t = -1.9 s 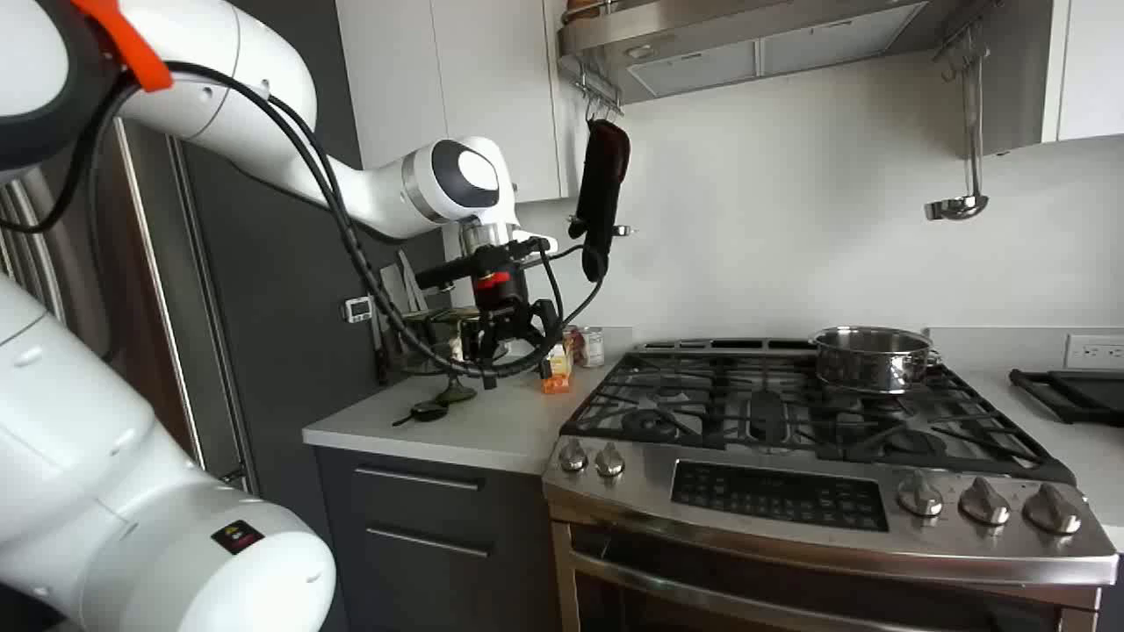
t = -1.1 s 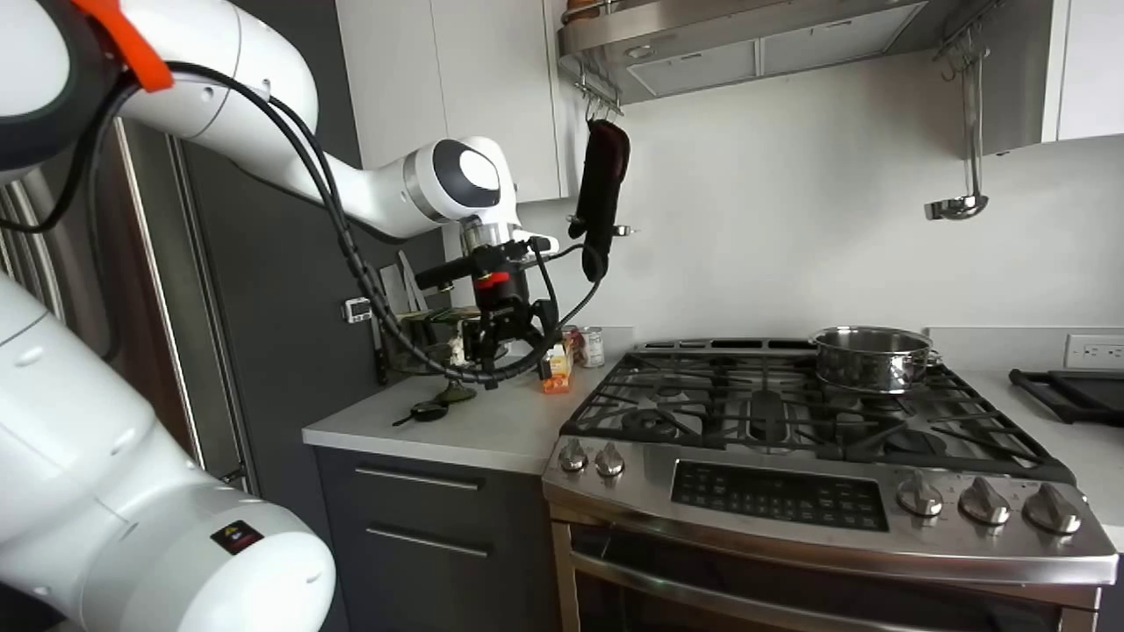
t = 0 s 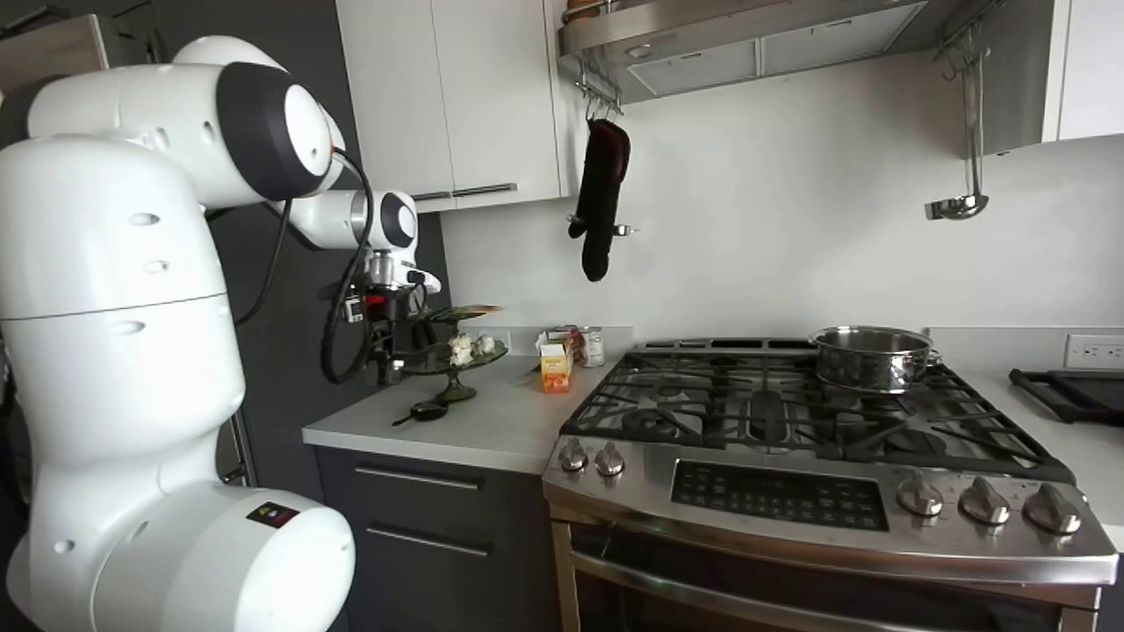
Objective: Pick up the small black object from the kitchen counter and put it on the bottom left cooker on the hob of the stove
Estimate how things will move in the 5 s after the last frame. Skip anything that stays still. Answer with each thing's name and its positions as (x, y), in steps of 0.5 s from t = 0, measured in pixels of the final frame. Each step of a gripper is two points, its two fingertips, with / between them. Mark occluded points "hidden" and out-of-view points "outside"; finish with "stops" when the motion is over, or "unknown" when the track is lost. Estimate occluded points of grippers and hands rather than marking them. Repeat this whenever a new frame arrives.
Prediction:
gripper: (397, 385)/(375, 386) (386, 386)/(365, 387) (390, 392)/(366, 390) (395, 414)/(369, 406) (410, 418)/(383, 411) (411, 417)/(385, 410) (411, 420)/(389, 412) (422, 421)/(403, 413) (418, 423)/(411, 420) stops

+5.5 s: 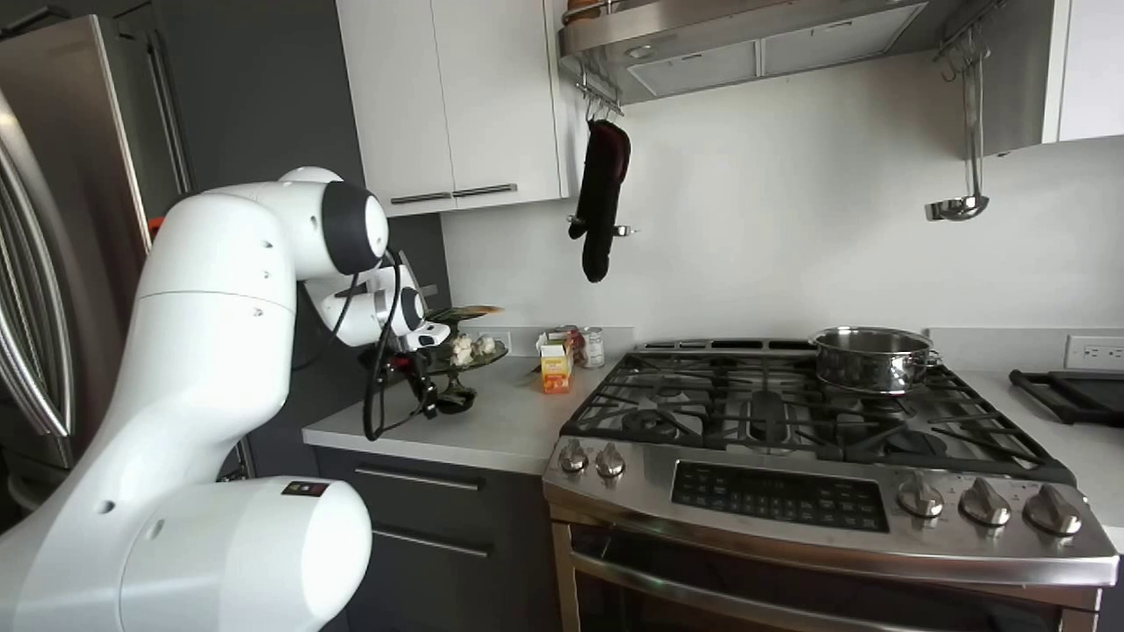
small black pan: (448, 404) (484, 401) (525, 381) (544, 379) (564, 377) (602, 378) (620, 388) (628, 391) (636, 395) stops
gripper: (434, 416)/(432, 414) (467, 414)/(464, 412) (507, 397)/(504, 394) (503, 401)/(500, 398) (543, 393)/(541, 390) (585, 390)/(583, 386) (602, 400)/(600, 396) (615, 404)/(613, 400) stops

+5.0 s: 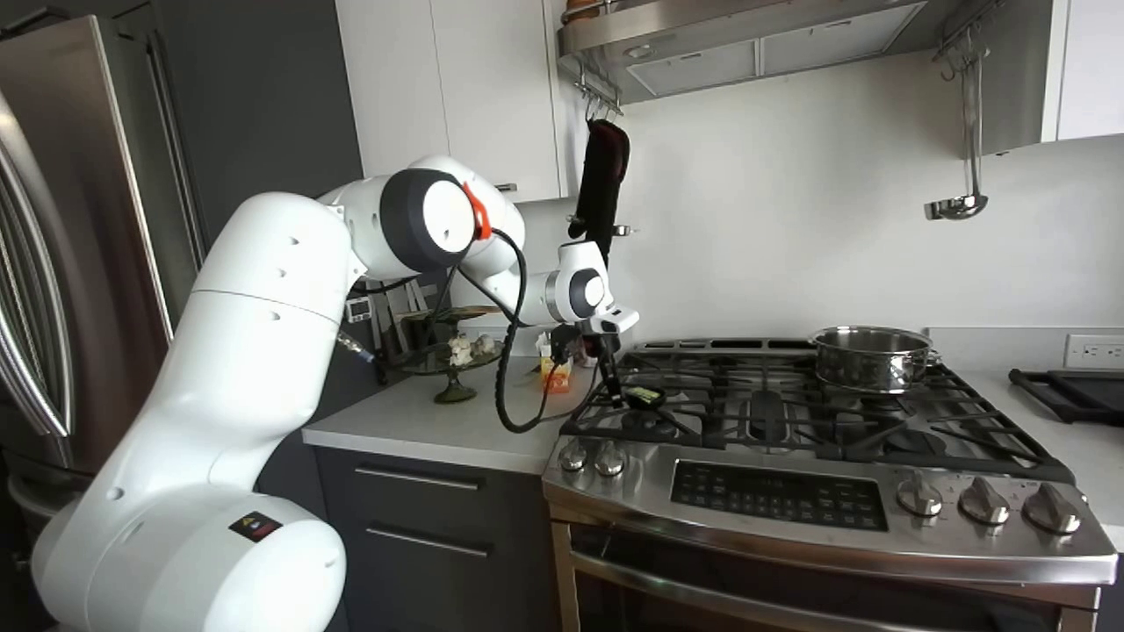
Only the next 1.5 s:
gripper: (621, 408)/(618, 400) (618, 400)/(611, 383) (596, 372)/(584, 356) (586, 360)/(560, 351)

